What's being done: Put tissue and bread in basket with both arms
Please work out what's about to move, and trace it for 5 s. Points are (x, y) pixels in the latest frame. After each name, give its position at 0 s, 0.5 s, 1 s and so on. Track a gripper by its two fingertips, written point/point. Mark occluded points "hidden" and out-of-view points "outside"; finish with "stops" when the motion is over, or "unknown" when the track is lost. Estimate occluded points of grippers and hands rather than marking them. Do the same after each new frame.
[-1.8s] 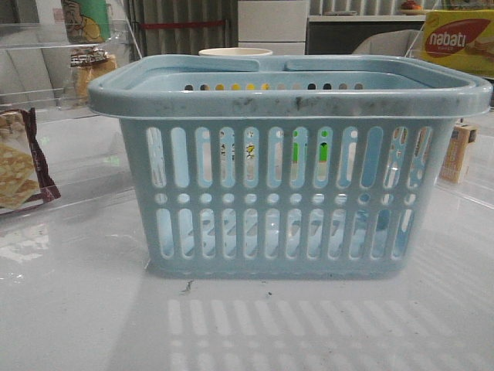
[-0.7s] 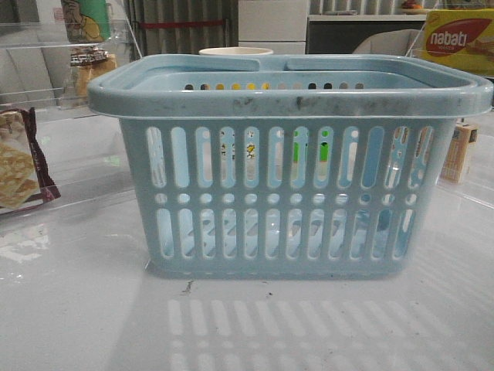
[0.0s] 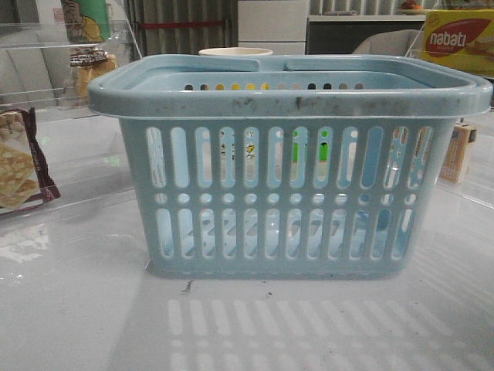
black tissue pack: hidden hidden hidden hidden hidden hidden (320, 56) (333, 159) (340, 212) stops
left gripper: outside outside outside outside outside outside outside outside (0, 23)/(49, 28) (22, 43)/(74, 48) (62, 75)/(97, 76)

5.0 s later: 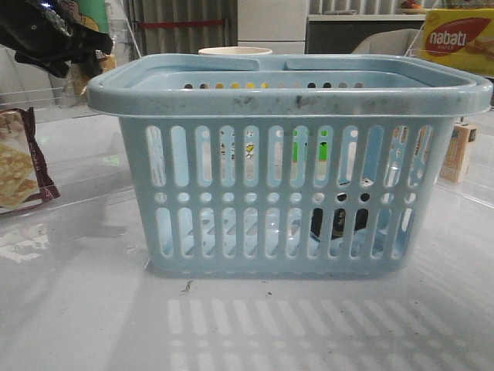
bread in clear wrapper: (91, 76) (87, 30) (178, 4) (214, 106) (249, 204) (259, 208) stops
left gripper: (63, 76)/(97, 76) (76, 19)/(97, 9) outside outside outside outside outside outside outside outside outside

